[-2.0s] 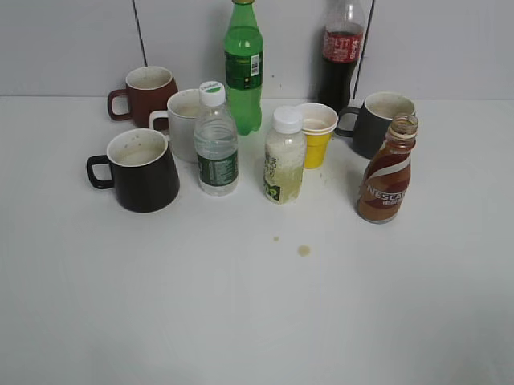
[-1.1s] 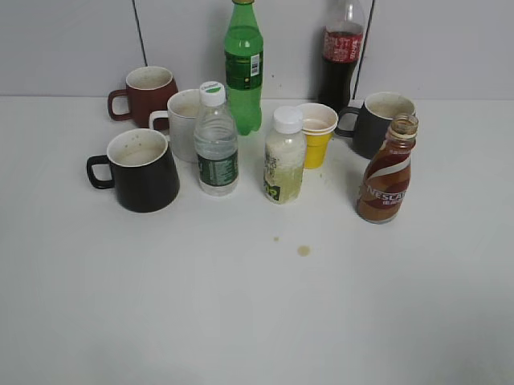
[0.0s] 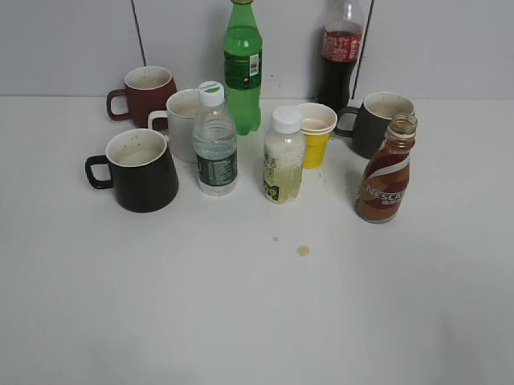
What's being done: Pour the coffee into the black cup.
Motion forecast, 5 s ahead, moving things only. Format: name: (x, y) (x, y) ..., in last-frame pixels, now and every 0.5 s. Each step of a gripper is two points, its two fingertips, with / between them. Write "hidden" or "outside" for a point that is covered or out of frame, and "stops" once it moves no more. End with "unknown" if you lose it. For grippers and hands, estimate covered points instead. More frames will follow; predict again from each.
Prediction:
black mug with white interior: (138, 170) (138, 170) (138, 170) (138, 170) (138, 170) (138, 169) (140, 164) (141, 160) (137, 152) (153, 159) (195, 187)
brown Nescafe coffee bottle: (387, 171) (387, 171) (387, 171) (387, 171) (387, 171) (387, 171) (387, 171) (387, 171) (389, 170) (387, 166) (382, 160)
robot's left gripper: outside outside outside (50, 188)/(66, 191) (71, 177)/(94, 182) (85, 167)/(105, 172) (98, 148)/(116, 153) (119, 140)/(125, 142) (113, 125)/(116, 126) (118, 120)/(120, 121) (177, 146)/(179, 148)
robot's right gripper: outside outside (498, 32)/outside (461, 104)/outside (429, 155)/(478, 144) (424, 157)/(472, 147) (424, 157)/(472, 146) (417, 169)/(464, 156) (374, 204)/(413, 191) (357, 184)/(391, 174) (352, 182)/(381, 172)

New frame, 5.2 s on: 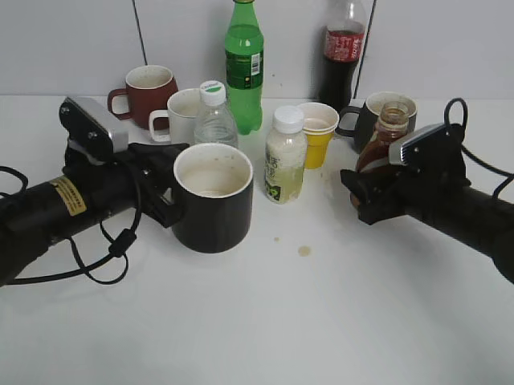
black mug with white interior: (208, 197) (245, 211) (261, 193) (264, 200) (267, 205) (267, 205) (259, 200) (224, 178) (131, 161) (140, 176) (146, 177)
brown Nescafe coffee bottle: (380, 158) (341, 120) (333, 108) (333, 103) (333, 97) (337, 91) (342, 89) (351, 101) (418, 153) (406, 173) (398, 169)
robot's left gripper: (191, 153)/(193, 154) (232, 162)/(234, 164) (246, 143)/(249, 145) (251, 146)/(254, 149) (256, 151)/(258, 153) (256, 151)/(258, 154) (256, 151)/(258, 154) (206, 136)/(209, 138) (98, 131)/(101, 132) (111, 155)/(114, 156) (108, 160)/(119, 162)
robot's right gripper: (344, 177)/(372, 162) (311, 138)/(336, 105) (310, 123)/(325, 82) (313, 117)/(322, 75) (317, 102)/(325, 60) (319, 98)/(327, 56) (314, 103)/(332, 61) (322, 126)/(354, 101) (380, 162)/(418, 156) (374, 180)/(411, 174) (371, 179)/(407, 174)

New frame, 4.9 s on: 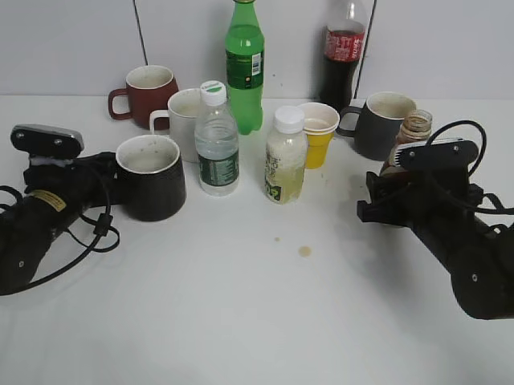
brown Nescafe coffee bottle: (402, 168) (379, 169) stops
robot's left gripper: (112, 158)/(118, 159) (93, 174)/(114, 177) (64, 171)/(88, 175) (28, 149)/(54, 150) outside outside stops
robot's right gripper: (373, 178)/(409, 173) (351, 177)/(385, 170) (348, 198)/(388, 192) (358, 205)/(401, 195) (375, 213)/(420, 200) outside outside stops

